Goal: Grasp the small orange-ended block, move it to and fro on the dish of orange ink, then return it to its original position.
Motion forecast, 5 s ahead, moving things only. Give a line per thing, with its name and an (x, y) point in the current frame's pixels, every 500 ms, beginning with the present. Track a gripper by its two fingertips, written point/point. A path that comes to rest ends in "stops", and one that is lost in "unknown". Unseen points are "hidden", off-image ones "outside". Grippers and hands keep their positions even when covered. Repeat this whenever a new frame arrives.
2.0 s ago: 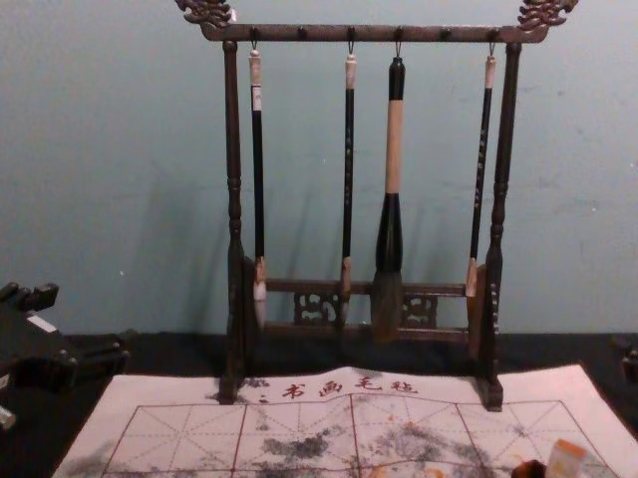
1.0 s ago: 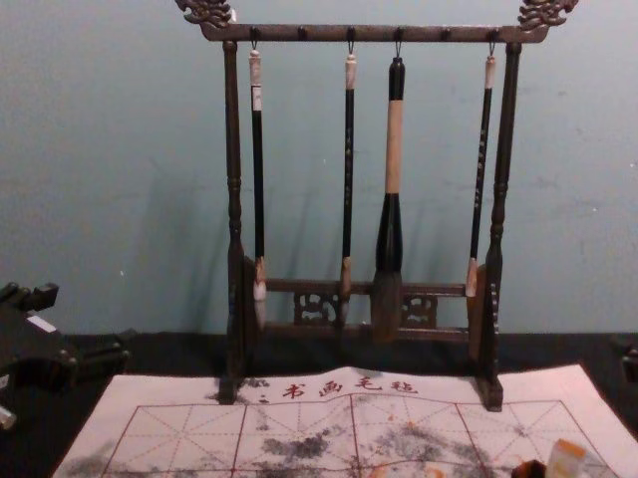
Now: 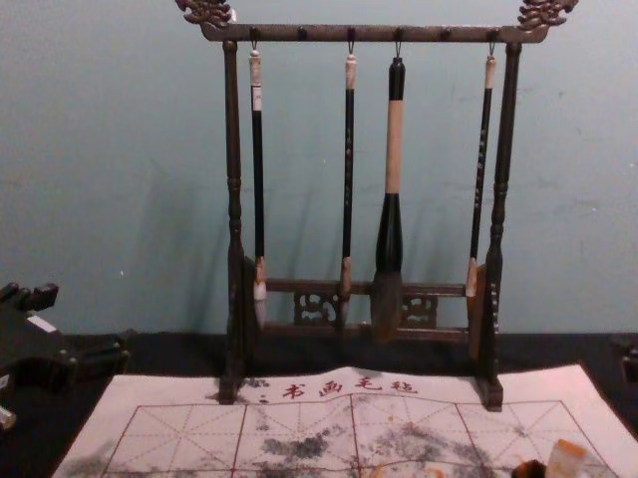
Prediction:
robot's right gripper: (621, 343)/outside (619, 339)/outside (633, 326)/outside (635, 376)/outside (607, 448)/outside (574, 476)/(615, 408) outside/(592, 423) outside/(588, 427) outside/(589, 426) outside/(586, 427) (558, 471)/(577, 440)

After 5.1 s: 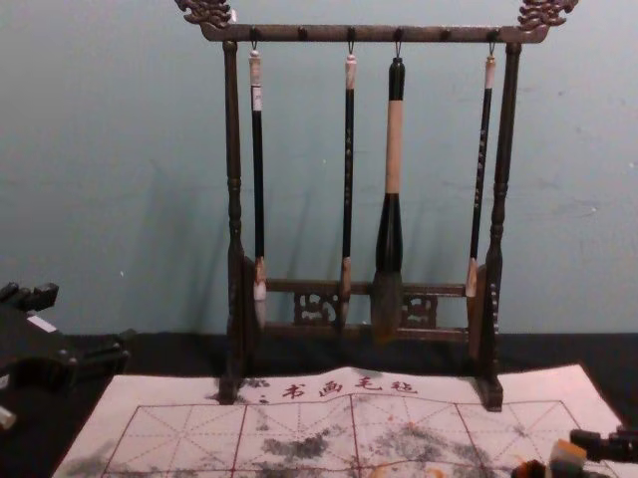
orange-ended ink block: (563, 468) (564, 468) (563, 467) (551, 449) (522, 407) (476, 405) (421, 448) (396, 465) (371, 474) (363, 476) (380, 471)
robot's right gripper: (560, 468)/(576, 443) (572, 460)/(576, 453) (571, 461)/(575, 454) (570, 448)/(574, 441) (564, 371)/(569, 364) (482, 375)/(486, 369) (429, 423)/(433, 415) (405, 466)/(410, 458) outside outside (381, 473)/(386, 463)

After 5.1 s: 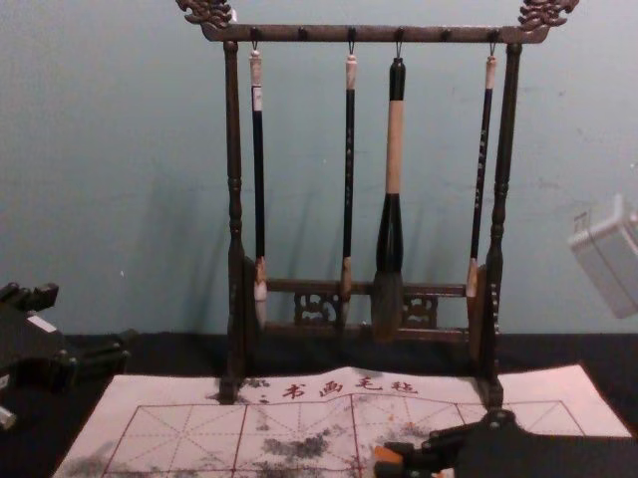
orange-ended ink block: (385, 470) hidden hidden hidden (372, 475) (391, 470) (424, 472) hidden hidden (406, 472) (420, 473)
robot's right gripper: (386, 470)/(391, 460) outside/(419, 474) outside outside outside (394, 472)/(397, 463) outside/(427, 474) outside outside outside/(405, 476) outside/(424, 475)

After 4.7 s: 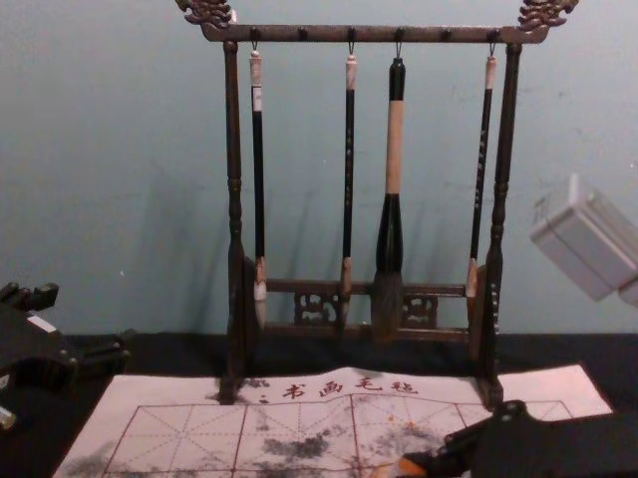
orange-ended ink block: (406, 472) (430, 474) hidden (393, 476) (412, 472) (439, 453) (475, 437) (522, 432) (569, 426) (569, 439) (566, 449)
robot's right gripper: outside/(410, 474) outside/(430, 476) outside outside outside/(413, 470) (438, 450)/(440, 439) (501, 399)/(504, 389) (571, 387)/(574, 379) (589, 405)/(593, 397) (588, 419)/(592, 411) (581, 436)/(585, 428)

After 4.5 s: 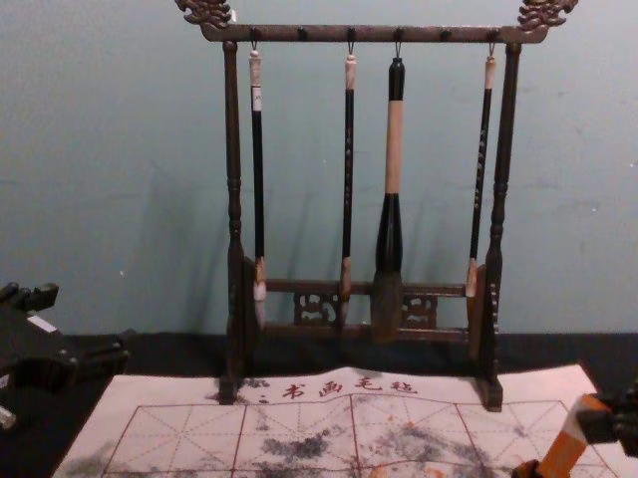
orange-ended ink block: (569, 439) (566, 449) (562, 458) (560, 465) (560, 467) (560, 467) (564, 469) stops
robot's right gripper: (588, 419)/(592, 411) (581, 436)/(585, 428) (572, 449)/(576, 440) (567, 458)/(571, 450) (564, 462)/(568, 454) (564, 462)/(568, 453) (554, 474)/(568, 442) outside/(576, 426) (533, 441)/(575, 374) (601, 323)/outside outside

